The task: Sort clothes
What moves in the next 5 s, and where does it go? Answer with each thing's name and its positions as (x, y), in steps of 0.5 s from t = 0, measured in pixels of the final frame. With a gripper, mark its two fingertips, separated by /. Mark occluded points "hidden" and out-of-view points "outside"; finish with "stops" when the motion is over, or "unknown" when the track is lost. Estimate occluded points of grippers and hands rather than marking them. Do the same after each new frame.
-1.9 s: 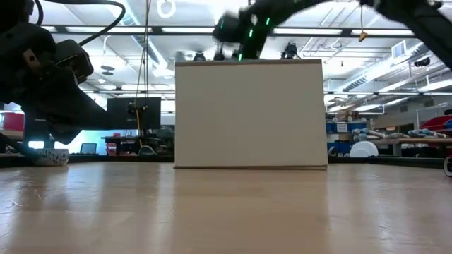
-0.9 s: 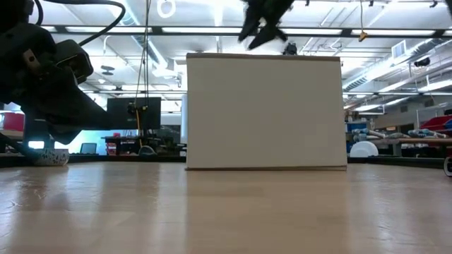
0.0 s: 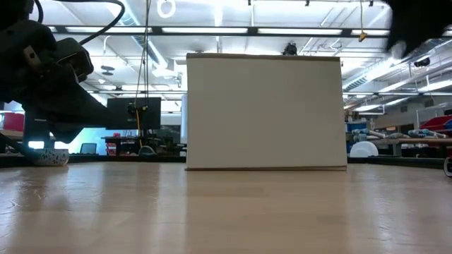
black garment with white print: (449, 167) (449, 167) (417, 139) (385, 111) (346, 73) (285, 20) (251, 49) (247, 85) hidden hidden hidden
robot's right gripper: (386, 45)/(400, 54) outside outside (438, 60)/(438, 60) outside outside outside (242, 66)/(245, 67) (226, 134)/(241, 135) (230, 62)/(244, 71) (280, 3)/(289, 19)

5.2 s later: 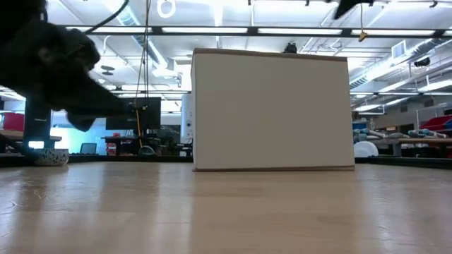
robot's left gripper: (125, 113)/(122, 107) (154, 99)/(151, 94) (142, 72)/(138, 67) (124, 67)/(120, 62) (117, 64)/(113, 59) (119, 63)/(115, 58) (118, 65)/(113, 60) (122, 71)/(118, 68) stops
robot's right gripper: (325, 0)/(333, 17) outside/(374, 5) outside/(397, 27) (407, 33)/(382, 58) (395, 58)/(373, 77) (371, 67)/(357, 82) (368, 69)/(355, 83) (368, 69)/(355, 84) (367, 76)/(355, 89) (360, 117)/(353, 122) (355, 113)/(349, 119)

